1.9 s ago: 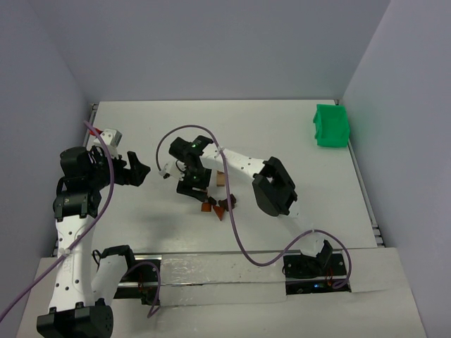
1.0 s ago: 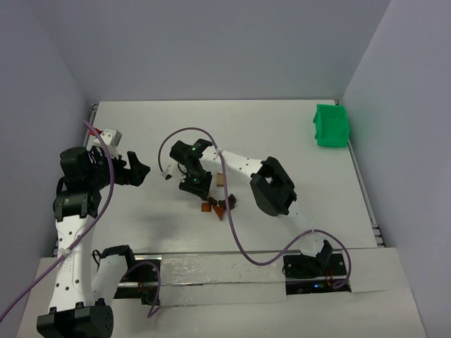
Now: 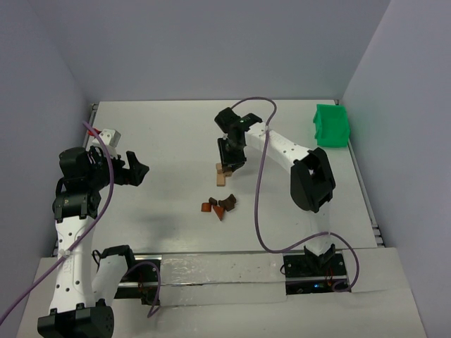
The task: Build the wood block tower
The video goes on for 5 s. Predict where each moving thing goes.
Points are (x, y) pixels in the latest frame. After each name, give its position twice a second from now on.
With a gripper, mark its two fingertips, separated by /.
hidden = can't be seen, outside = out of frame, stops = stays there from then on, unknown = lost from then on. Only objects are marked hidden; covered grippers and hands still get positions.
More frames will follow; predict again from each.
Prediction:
robot's right gripper: (225, 171)/(232, 171) (222, 174)/(229, 174) (220, 172)/(228, 172) (219, 175)/(226, 174) (218, 174)/(226, 174) (218, 175)/(225, 175) (218, 175)/(225, 175) (217, 176)/(226, 175) (209, 178)/(228, 177) (207, 177)/(227, 175) (210, 171)/(230, 169)

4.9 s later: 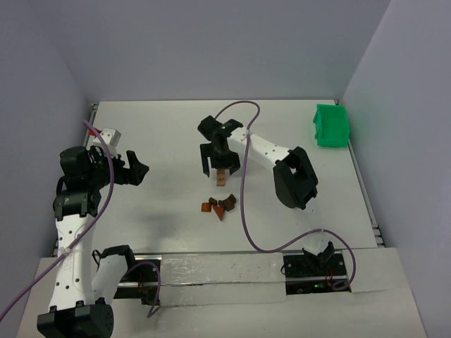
robot's right gripper: (210, 175)/(230, 173) (211, 172)/(230, 170) (213, 174)/(230, 172) (214, 175)/(228, 174) (215, 175)/(227, 174) (216, 176)/(226, 175) (216, 176)/(225, 175) (216, 176)/(225, 175) (211, 178)/(229, 175) (208, 181)/(231, 176) (213, 192)/(227, 177)

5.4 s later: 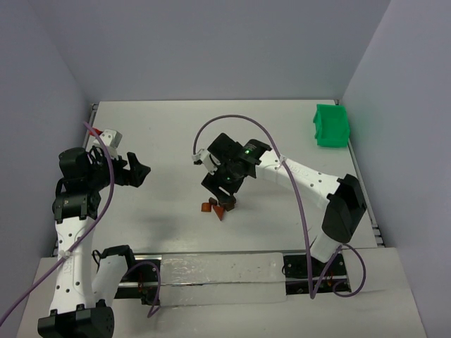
orange-brown wood block: (206, 207) (206, 207) (206, 207) (206, 207) (206, 207) (206, 207) (206, 207) (206, 207) (206, 201) (216, 169) (221, 165)
robot's right gripper: (221, 202)/(230, 188) (224, 200)/(226, 195) (220, 204)/(222, 201) (211, 199)/(214, 195) (200, 206)/(204, 192) (203, 210)/(205, 198) (204, 211)/(205, 201) (205, 212)/(206, 205) (204, 204)/(205, 197) (212, 168)/(219, 164) (218, 165)/(225, 163)

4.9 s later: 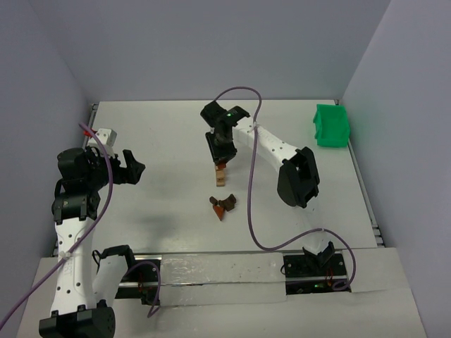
robot's right gripper: (217, 164)/(225, 162) (217, 168)/(225, 166) (217, 168)/(225, 166) (217, 167)/(224, 165) (217, 167)/(224, 166) (217, 168)/(224, 166) (215, 169)/(226, 167) (211, 170)/(228, 167) (213, 171)/(227, 169) stops

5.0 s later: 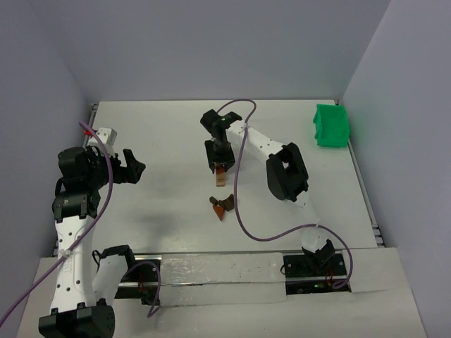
robot's left gripper: (121, 161)/(144, 164) (121, 161)/(144, 164) (121, 161)/(144, 164) (121, 161)/(144, 164) (124, 160)/(146, 166) (127, 161)/(148, 167) stops
robot's right gripper: (214, 172)/(226, 171) (214, 171)/(225, 170) (214, 172)/(226, 171) (210, 171)/(232, 168) (229, 185)/(241, 174) (247, 196)/(246, 179) (243, 198)/(235, 181) (237, 206)/(229, 193) (232, 207)/(226, 196) (230, 207)/(226, 200) (227, 206)/(223, 198)

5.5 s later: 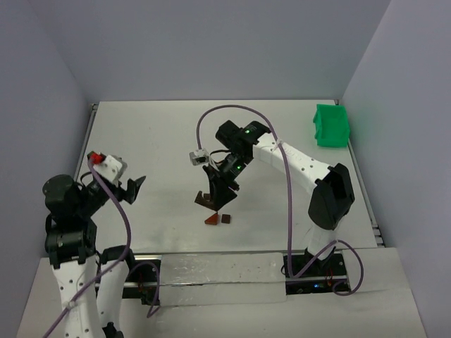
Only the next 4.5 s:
dark wood arch block: (206, 201) (204, 185) (201, 182) (199, 173) (210, 155) (213, 149) (208, 152) (205, 153) (205, 152) (203, 150)
robot's left gripper: (121, 158)/(145, 175) (141, 183)/(151, 204) (146, 187)/(158, 207) (99, 136)/(121, 160) (141, 113)/(150, 123) (183, 136)/(180, 128) (189, 137)/(188, 130) (198, 143)/(197, 138) (200, 146)/(200, 143) (197, 143)/(197, 141)
robot's right gripper: (214, 209)/(211, 203) (213, 192)/(211, 190) (207, 191)/(206, 191) (206, 183)/(204, 183) (214, 166)/(213, 166) (222, 154)/(219, 150) (214, 164)/(210, 160) (211, 163)/(208, 160) (211, 163)/(208, 160) (209, 159)/(207, 157)

